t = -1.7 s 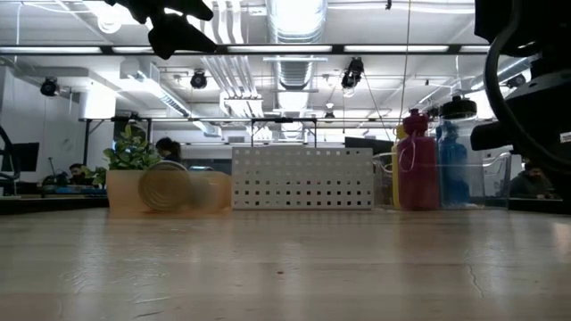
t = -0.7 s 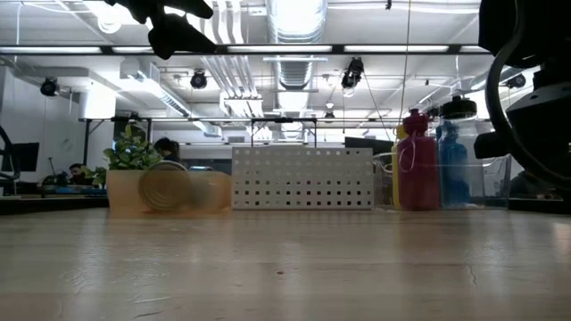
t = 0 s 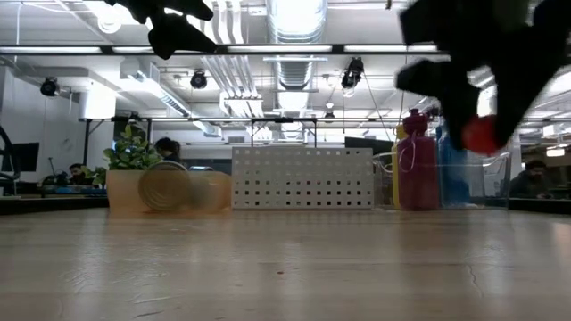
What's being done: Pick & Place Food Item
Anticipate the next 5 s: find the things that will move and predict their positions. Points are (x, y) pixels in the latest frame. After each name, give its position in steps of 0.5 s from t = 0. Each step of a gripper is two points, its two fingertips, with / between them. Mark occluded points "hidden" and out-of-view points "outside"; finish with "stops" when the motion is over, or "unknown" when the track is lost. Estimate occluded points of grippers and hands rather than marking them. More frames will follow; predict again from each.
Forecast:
red toy strawberry: (482, 136) (402, 115) (322, 95) (320, 130) hidden hidden hidden hidden hidden hidden hidden
robot's left gripper: (215, 48)/(210, 18) (215, 48)/(210, 18) (215, 49)/(210, 16) (216, 49)/(210, 17) (215, 48)/(210, 18) (215, 49)/(210, 18) (199, 63)/(186, 32) (108, 27)/outside outside outside outside
robot's right gripper: (511, 155)/(476, 157) (355, 95)/(347, 95) (314, 96)/(319, 96) (311, 131)/(317, 131) (310, 132)/(318, 133) (310, 123)/(319, 124) (316, 57)/(320, 62) (337, 13)/(332, 25) outside/(345, 16) stops

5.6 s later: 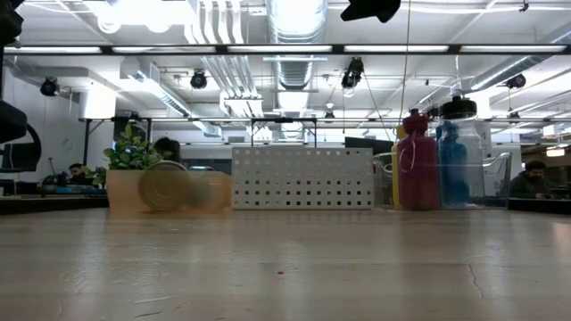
bunch of red grapes: hidden hidden hidden (1, 205) (86, 171) (176, 141) (251, 114) (265, 108) (280, 128) (281, 149) (283, 163)
robot's left gripper: outside outside outside outside (124, 125)/(123, 125) (208, 96)/(208, 96) (267, 57)/(267, 57) (261, 69)/(261, 69) (274, 93)/(274, 93) (279, 125)/(281, 125) (273, 115)/(280, 113)

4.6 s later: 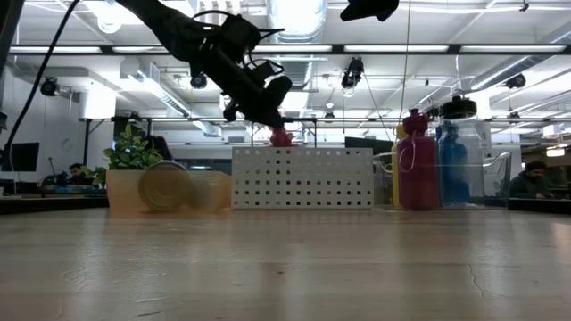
bunch of red grapes: (281, 153) (283, 165) (285, 178) (287, 187) stops
robot's left gripper: (279, 125)/(281, 124) (267, 105)/(274, 103) (233, 45)/(233, 44) (186, 35)/(186, 35) (154, 26)/(154, 26) (141, 27)/(141, 27) (139, 32)/(139, 32) (140, 37)/(140, 37) (146, 61)/(146, 61) (147, 70)/(147, 70) (148, 81)/(147, 80)
robot's right gripper: (351, 3)/(344, 18) (351, 4)/(344, 19) outside outside outside outside outside outside outside (466, 50)/(466, 50) (465, 72)/(465, 72)

